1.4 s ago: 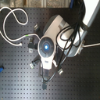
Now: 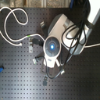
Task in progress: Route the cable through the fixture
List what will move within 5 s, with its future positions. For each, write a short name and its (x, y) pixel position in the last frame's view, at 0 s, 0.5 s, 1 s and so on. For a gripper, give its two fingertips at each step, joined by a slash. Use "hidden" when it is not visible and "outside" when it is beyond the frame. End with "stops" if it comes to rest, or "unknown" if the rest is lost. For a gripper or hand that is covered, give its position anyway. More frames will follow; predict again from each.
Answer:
white cable: (30, 35) (29, 34) (29, 33) (29, 33) (29, 33) (29, 33) (29, 33) (29, 33) (30, 33) (30, 33) (30, 32)
robot's right gripper: (52, 49)/(52, 48) (51, 45)/(51, 44) (51, 44)/(51, 43) (51, 43)/(51, 42) (52, 43)/(52, 42) (51, 43)/(52, 42) (50, 42)/(50, 41) (52, 43)/(52, 42) (52, 43)/(52, 42) (51, 42)/(52, 42) (50, 42)/(51, 42)

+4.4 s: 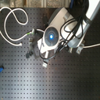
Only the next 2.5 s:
white cable: (30, 33) (30, 32) (30, 31) (31, 31) stops
robot's right gripper: (51, 42)/(52, 42) (50, 42)/(51, 42) (51, 40)/(51, 40) (51, 40)/(52, 40) stops

